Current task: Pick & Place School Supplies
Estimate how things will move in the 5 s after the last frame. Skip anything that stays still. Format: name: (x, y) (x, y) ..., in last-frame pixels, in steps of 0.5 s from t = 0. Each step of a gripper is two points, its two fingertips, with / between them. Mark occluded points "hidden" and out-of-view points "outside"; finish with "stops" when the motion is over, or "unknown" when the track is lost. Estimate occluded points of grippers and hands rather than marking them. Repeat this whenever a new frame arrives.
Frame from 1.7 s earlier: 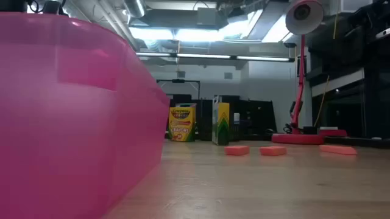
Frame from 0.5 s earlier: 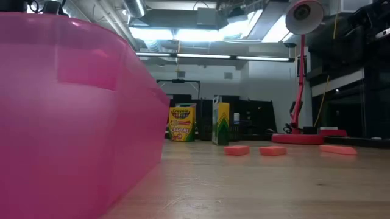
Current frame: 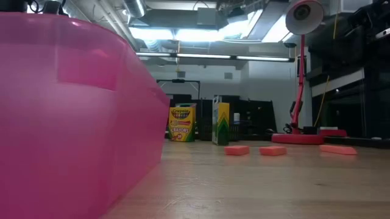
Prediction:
right gripper: (318, 38)/(308, 49) (318, 21)/(312, 31) (318, 5)/(316, 13) outside outside outside outside outside outside outside outside

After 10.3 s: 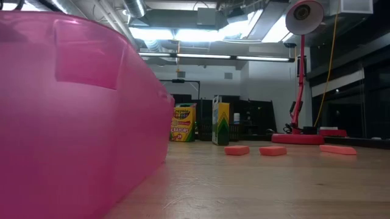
yellow crayon box: hidden hidden hidden hidden hidden hidden hidden hidden hidden (164, 141) (176, 140)
left gripper: outside outside outside outside (98, 110)/(119, 111) (128, 134)/(149, 131) (122, 109)/(143, 109) (107, 128)/(131, 125) (118, 140)/(139, 135) (140, 136)/(155, 132) (146, 120)/(161, 120)

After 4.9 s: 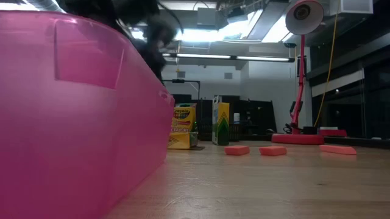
yellow crayon box: (176, 141) (174, 140) (172, 140) (171, 139) (171, 140) (173, 141) (175, 141) (175, 141) (167, 140) (159, 140) (158, 141)
left gripper: (146, 119)/(161, 119) (147, 126)/(161, 125) (148, 134)/(161, 131) (149, 141)/(161, 137) (151, 142)/(162, 137) (153, 142)/(163, 137) (155, 142)/(165, 138) (155, 143)/(165, 139) (151, 142)/(162, 138) (145, 138)/(158, 134) (138, 139)/(154, 135)
right gripper: outside outside outside outside outside (216, 42)/(220, 50) (219, 49)/(224, 56) (215, 63)/(220, 71) (192, 76)/(197, 84) (185, 75)/(190, 83) (185, 74)/(189, 82)

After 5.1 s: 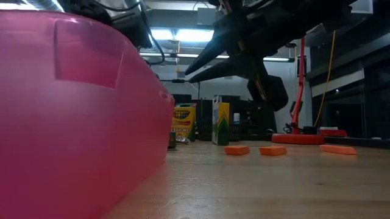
right gripper: (185, 74)/(189, 82) (185, 73)/(190, 81) (186, 72)/(190, 80) (185, 71)/(190, 78) (181, 77)/(185, 85) (173, 97)/(177, 104) (165, 116)/(169, 124) (158, 132)/(163, 140) (156, 139)/(162, 146) (158, 140)/(163, 147) (160, 140)/(165, 147)

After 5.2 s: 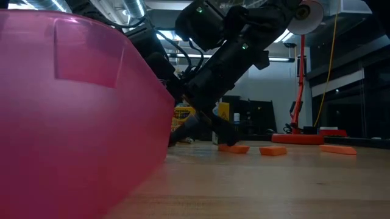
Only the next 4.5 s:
yellow crayon box: hidden hidden (154, 141) (154, 141) (154, 141) (152, 141) (153, 101) hidden hidden hidden
left gripper: (136, 143)/(149, 139) (138, 143)/(151, 139) (143, 137)/(157, 132) (141, 129)/(157, 125) (140, 132)/(156, 128) (142, 140)/(156, 136) (144, 104)/(155, 100) (115, 89)/(129, 87) (67, 106)/(85, 106) (149, 38)/(148, 53)
right gripper: (160, 140)/(166, 147) (160, 140)/(166, 147) (161, 128)/(167, 137) (165, 116)/(174, 131) (176, 101)/(192, 116) (197, 87)/(216, 102) (233, 60)/(248, 76) outside outside outside

